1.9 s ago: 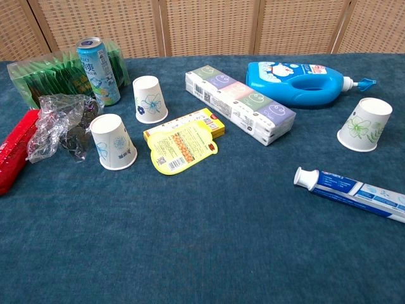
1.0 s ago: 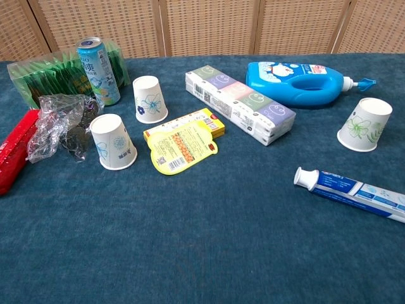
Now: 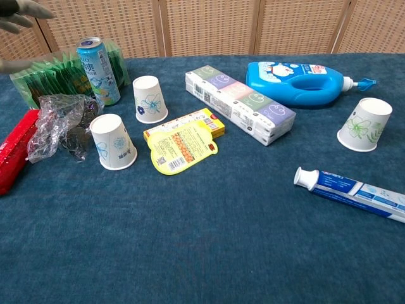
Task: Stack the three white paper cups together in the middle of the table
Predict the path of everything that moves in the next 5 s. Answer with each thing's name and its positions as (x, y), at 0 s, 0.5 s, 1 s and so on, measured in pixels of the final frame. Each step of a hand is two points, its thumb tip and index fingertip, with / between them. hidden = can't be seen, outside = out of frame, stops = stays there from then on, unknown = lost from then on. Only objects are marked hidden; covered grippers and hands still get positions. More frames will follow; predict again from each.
white paper cup with blue flowers: (150, 100) (150, 100) (150, 100) (150, 100) (151, 101) (152, 98) (144, 76) (127, 64) (109, 77) (99, 97) (100, 123)
left robot hand: (32, 64)/(53, 16) (99, 78)/(118, 41) (133, 91)/(150, 58) (142, 100)/(156, 68) (149, 102)/(158, 79) (151, 100)/(159, 78) (140, 77)/(149, 51) (120, 65)/(138, 44) (100, 77)/(126, 62) (90, 97)/(118, 84) (85, 122)/(119, 104)

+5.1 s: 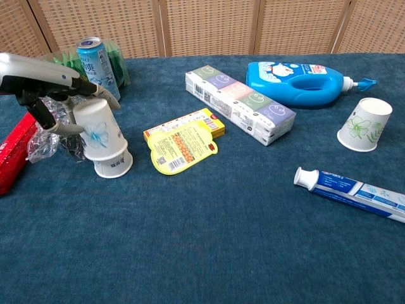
white paper cup with blue flowers: (100, 130) (107, 144) (108, 148) (108, 148) (102, 151) (121, 137) (163, 126) (204, 131) (231, 145) (241, 142) (240, 138)
white paper cup with blue logo: (108, 150) (108, 150) (109, 150) (109, 150) (103, 153) (122, 141) (164, 129) (204, 134) (231, 148) (240, 145) (239, 140)
left robot hand: (84, 129)/(119, 108) (91, 129)/(127, 99) (97, 126)/(132, 95) (101, 151)/(138, 122) (108, 148)/(129, 140) (132, 130)/(154, 123) (175, 116)/(196, 109) (216, 123)/(237, 113) (243, 141)/(265, 122) (239, 132)/(264, 102) (206, 100)/(235, 63)

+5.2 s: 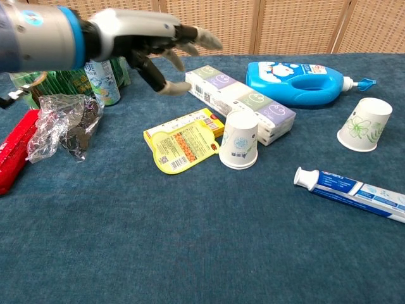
white paper cup with green flowers: (365, 125) (365, 125) (365, 125) (365, 125) (365, 125) (366, 126) (371, 128) (370, 124) (352, 115) (328, 102) (300, 98)
left robot hand: (190, 86)/(221, 47) (90, 62)/(128, 18) (21, 54)/(46, 7) (0, 52)/(12, 4) (0, 52)/(14, 4) (0, 51)/(21, 1) (0, 51)/(24, 2) (0, 52)/(29, 3) (0, 51)/(33, 0) (0, 51)/(35, 0) (0, 49)/(31, 0)
right robot hand: outside outside (395, 119)/(376, 55) (383, 131)/(353, 72) (374, 136)/(348, 90) (367, 138)/(347, 109) (367, 136)/(355, 117) (365, 132)/(354, 114) (347, 123)/(335, 105) (322, 109)/(310, 91) (292, 105)/(280, 87)

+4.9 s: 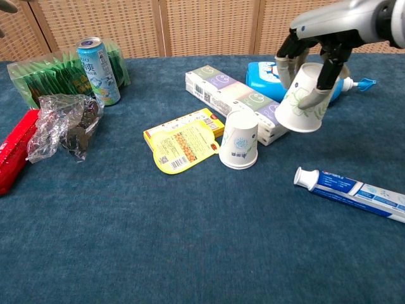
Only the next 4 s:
white paper cup with green flowers: (306, 99) (275, 94) (260, 96) (247, 98) (245, 103) (240, 135) stops
left robot hand: (0, 51)/(34, 0) (0, 44)/(23, 0) outside outside outside outside outside outside outside
right robot hand: (299, 106)/(287, 87) (265, 103)/(254, 85) (250, 105)/(239, 87) (237, 107)/(227, 89) (234, 112)/(225, 94) (244, 123)/(217, 92) (268, 113)/(233, 75) (312, 103)/(272, 48) (344, 89)/(306, 24)

